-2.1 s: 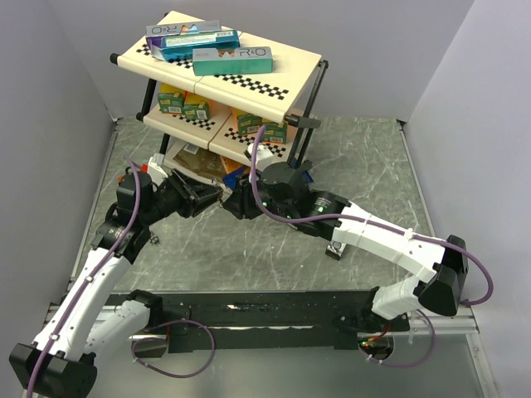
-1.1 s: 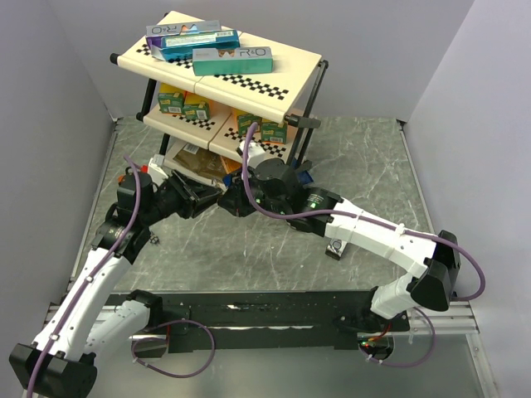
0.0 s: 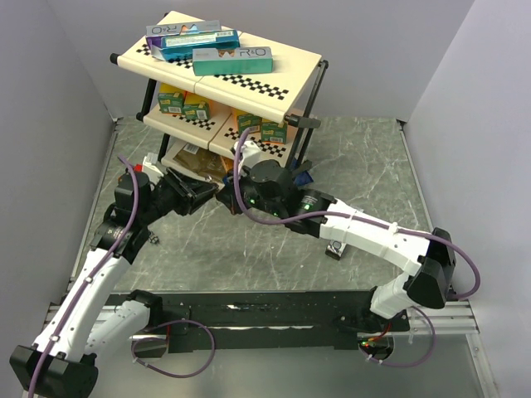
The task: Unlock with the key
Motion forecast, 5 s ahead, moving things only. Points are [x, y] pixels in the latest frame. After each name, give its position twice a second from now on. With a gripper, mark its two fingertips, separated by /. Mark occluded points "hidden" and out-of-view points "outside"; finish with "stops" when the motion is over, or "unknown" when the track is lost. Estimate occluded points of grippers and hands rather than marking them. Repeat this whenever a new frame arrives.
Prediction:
brass padlock: [214, 187] [209, 181] [208, 174] [207, 170] [206, 168] [206, 165] [211, 178] [217, 194] [221, 210] stops
small key with ring: hidden hidden hidden hidden hidden hidden [214, 192] [216, 210] [219, 224] stops
robot's left gripper: [214, 192]/[217, 186] [209, 186]/[211, 180] [208, 181]/[211, 174] [209, 176]/[211, 170] [209, 173]/[211, 167] [208, 169]/[210, 165] [209, 182]/[213, 178] [216, 198]/[219, 199] [222, 212]/[223, 215] [222, 213]/[223, 216] [220, 209]/[223, 212]
robot's right gripper: [217, 195]/[217, 195] [211, 186]/[211, 186] [212, 181]/[212, 181] [213, 177]/[213, 177] [212, 174]/[212, 174] [211, 172]/[211, 172] [226, 189]/[236, 187] [228, 185]/[239, 169] [213, 202]/[215, 186] [217, 208]/[217, 199] [217, 202]/[219, 196]

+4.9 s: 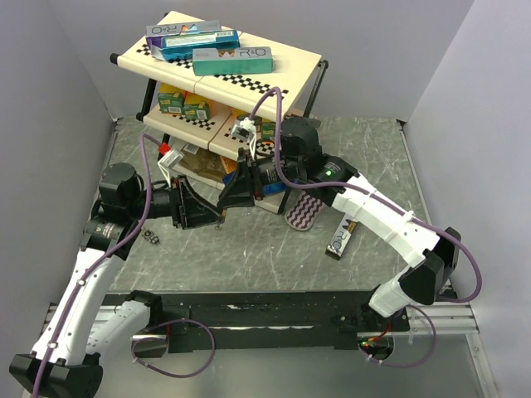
brass padlock: [222, 212] [221, 206] [212, 199] [203, 193] [198, 193] [193, 203] [181, 232] [171, 252] [168, 260] stops
small key with ring: [218, 226] [215, 217] hidden hidden hidden hidden hidden hidden hidden hidden [177, 268]
robot's left gripper: [222, 213]/[223, 216] [216, 205]/[220, 208] [207, 198]/[213, 201] [198, 194]/[205, 196] [192, 195]/[200, 196] [191, 206]/[199, 206] [177, 229]/[185, 224] [166, 257]/[173, 250] [166, 267]/[172, 259] [162, 273]/[180, 250] [153, 214]/[173, 191]
robot's right gripper: [217, 205]/[218, 199] [218, 198]/[222, 193] [204, 185]/[211, 183] [191, 178]/[199, 177] [184, 179]/[193, 177] [198, 164]/[215, 163] [208, 170]/[224, 166] [232, 178]/[246, 169] [245, 192]/[258, 179] [253, 198]/[267, 184] [306, 181]/[325, 177]

